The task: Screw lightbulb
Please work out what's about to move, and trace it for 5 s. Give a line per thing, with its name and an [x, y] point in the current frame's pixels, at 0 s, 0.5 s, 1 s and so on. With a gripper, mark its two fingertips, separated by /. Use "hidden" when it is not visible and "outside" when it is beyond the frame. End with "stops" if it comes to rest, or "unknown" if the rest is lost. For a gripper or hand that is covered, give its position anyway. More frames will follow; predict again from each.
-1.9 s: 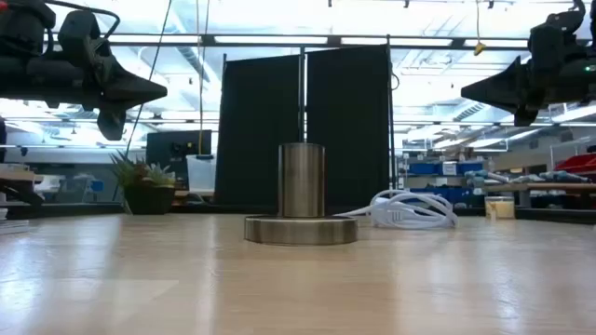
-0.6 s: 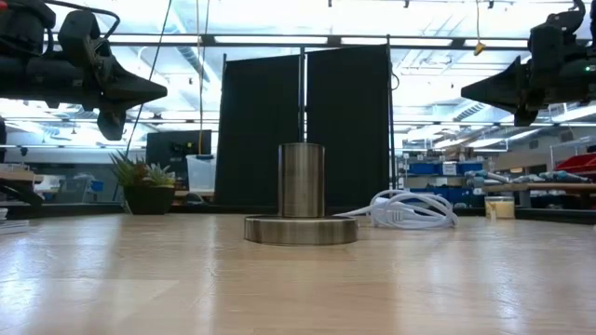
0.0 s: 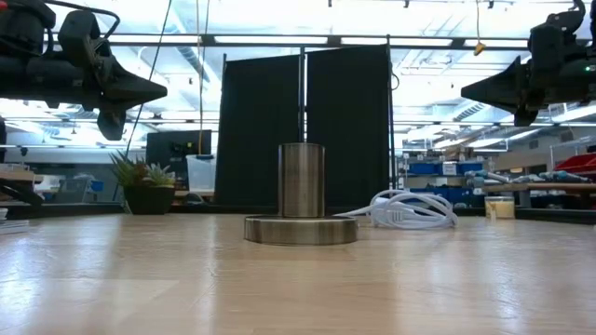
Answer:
robot's left gripper: [164, 94]/[164, 94] [165, 86]/[165, 85] [163, 62]/[163, 62] [154, 32]/[153, 31] [159, 11]/[159, 11] outside [240, 23]/[241, 19] outside outside [238, 18]/[239, 14] [243, 18]/[240, 10]
robot's right gripper: [460, 93]/[461, 94] [460, 93]/[461, 94] [460, 91]/[461, 92] [459, 71]/[459, 73] [482, 38]/[480, 41] [515, 43]/[511, 49] outside outside outside outside outside

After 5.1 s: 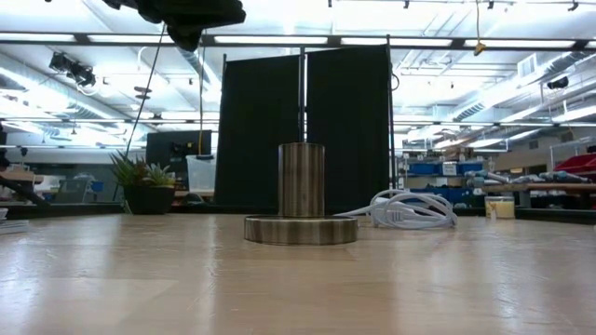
white lightbulb: hidden [567, 213] [499, 206] [487, 205] stops
robot's left gripper: [244, 20]/[241, 12] [250, 60]/[247, 55] [265, 125]/[261, 123] [264, 115]/[260, 110] [241, 96]/[233, 91] [240, 115]/[237, 110] [317, 80]/[321, 73] [411, 104]/[423, 95] [458, 131]/[478, 119] [452, 172]/[491, 166] [450, 195]/[490, 201]
robot's right gripper: outside outside [576, 239]/[575, 226] [579, 221]/[575, 210] [594, 213]/[590, 211] [550, 163]/[533, 166] [520, 164]/[502, 162] [561, 137]/[551, 148] [571, 65]/[553, 94] [557, 56]/[540, 83] [552, 52]/[536, 79]

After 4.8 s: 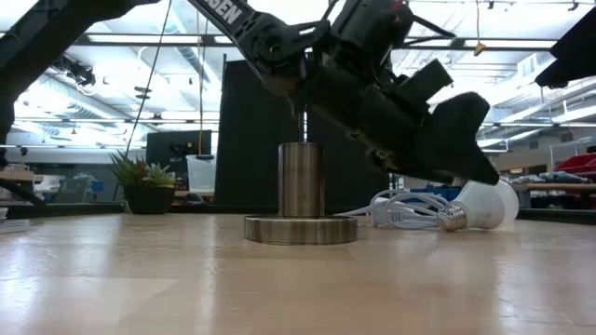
white lightbulb: [482, 205] [488, 205] [491, 204] [499, 184] [511, 145] [498, 129] [476, 113] [455, 93] [442, 103] [406, 159] [376, 203]
brushed metal lamp base: [301, 202] [298, 202] [298, 202] [306, 202] [323, 202] [321, 202] [312, 202] [291, 202] [287, 202] [305, 202] [285, 202]
white coiled power cord: [410, 210] [409, 211] [408, 212] [418, 205] [437, 191] [432, 180] [423, 170] [414, 163] [400, 168] [367, 186] [336, 202]
robot's left gripper: [450, 182]/[493, 183] [451, 209]/[488, 218] [452, 216]/[472, 225] [468, 189]/[484, 194] [479, 152]/[497, 156] [458, 143]/[470, 147] [439, 113]/[444, 112] [413, 104]/[411, 94] [415, 114]/[411, 104] [382, 171]/[381, 169] [347, 214]/[343, 213]
robot's right gripper: [555, 53]/[538, 80] [552, 51]/[536, 79] [551, 51]/[536, 78] [551, 52]/[536, 79] [544, 46]/[530, 74] [544, 48]/[530, 74] [540, 32]/[526, 61] [524, 95]/[517, 107] [500, 119]/[496, 137] [481, 139]/[484, 152] [484, 146]/[486, 157]

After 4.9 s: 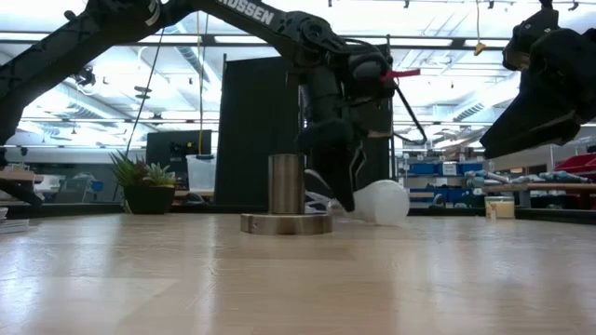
white lightbulb: [375, 203] [377, 203] [380, 204] [392, 204] [404, 204] [416, 204] [424, 203] [410, 188] [373, 136] [334, 90] [315, 24]
robot's left gripper: [350, 213]/[346, 213] [352, 213]/[347, 213] [366, 200]/[358, 205] [390, 196]/[385, 207] [399, 202]/[398, 213] [402, 203]/[401, 211] [402, 223]/[401, 234] [387, 202]/[385, 206] [341, 150]/[336, 148] [297, 126]/[287, 116] [293, 38]/[282, 24]
robot's right gripper: [482, 145]/[485, 155] [485, 145]/[487, 157] [485, 145]/[487, 157] [484, 144]/[486, 156] [483, 143]/[485, 155] [483, 141]/[484, 154] [480, 136]/[481, 150] [478, 122]/[478, 138] [467, 79]/[462, 102] [452, 92]/[445, 117] [446, 69]/[438, 98]

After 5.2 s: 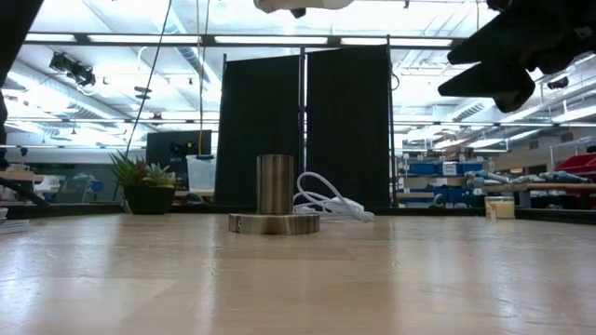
white lightbulb: [307, 1] [315, 29] [312, 50] [296, 62] [284, 76] [281, 95] [278, 116] [276, 122] [276, 120] [287, 116] [299, 111]
robot's left gripper: [297, 21]/[284, 5] [306, 56]/[297, 44] [314, 103]/[313, 98] [300, 103]/[303, 97] [280, 104]/[284, 93] [289, 129]/[294, 120] [283, 148]/[288, 142] [278, 162]/[282, 157] [279, 163]/[281, 158] [298, 160]/[302, 155] [301, 149]/[303, 143]
robot's right gripper: [446, 61]/[437, 91] [437, 47]/[430, 83] [370, 46]/[370, 77] [352, 45]/[353, 77] [307, 54]/[310, 81] [289, 69]/[294, 94] [295, 81]/[299, 104] [298, 89]/[302, 110] [302, 95]/[304, 116] [313, 110]/[313, 128] [323, 115]/[320, 134]

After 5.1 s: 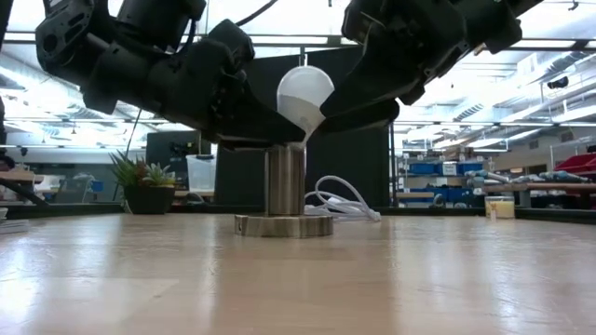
white lightbulb: [301, 110] [277, 111] [291, 111] [288, 108] [285, 106] [281, 109] [277, 114] stops
robot's left gripper: [301, 145]/[302, 139] [295, 156]/[295, 148] [313, 152]/[315, 148] [313, 150]/[315, 143] [299, 136]/[299, 127] [301, 136]/[301, 128] [294, 151]/[293, 144] [306, 132]/[305, 123] [296, 125]/[284, 120] [291, 124]/[268, 118] [289, 126]/[263, 125]
robot's right gripper: [321, 112]/[318, 131] [312, 100]/[310, 121] [313, 97]/[312, 118] [323, 91]/[321, 112] [322, 89]/[320, 110] [321, 87]/[319, 109] [321, 88]/[319, 109] [325, 84]/[323, 105] [327, 84]/[324, 105] [337, 103]/[333, 123] [331, 149]/[330, 162]

